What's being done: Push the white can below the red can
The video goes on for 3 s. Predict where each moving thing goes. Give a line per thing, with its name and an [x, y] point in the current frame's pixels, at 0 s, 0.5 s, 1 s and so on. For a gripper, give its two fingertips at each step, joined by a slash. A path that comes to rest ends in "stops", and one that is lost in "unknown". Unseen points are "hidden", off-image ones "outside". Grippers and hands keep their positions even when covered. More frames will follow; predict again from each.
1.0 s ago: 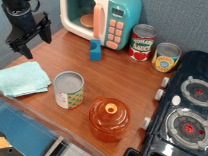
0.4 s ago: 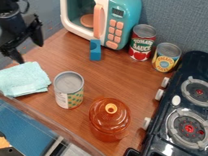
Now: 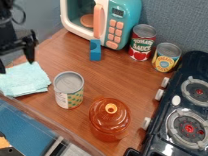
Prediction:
white can with green and yellow label: [69, 90] [69, 90] [69, 89] [73, 87] [86, 78] [112, 72] [126, 68]
black robot gripper: [3, 73]/[31, 63] [19, 90]/[44, 91] [30, 98]/[52, 107] [39, 92]/[58, 102] [66, 87]/[84, 95] [93, 81]/[108, 89] [108, 81]/[123, 88]

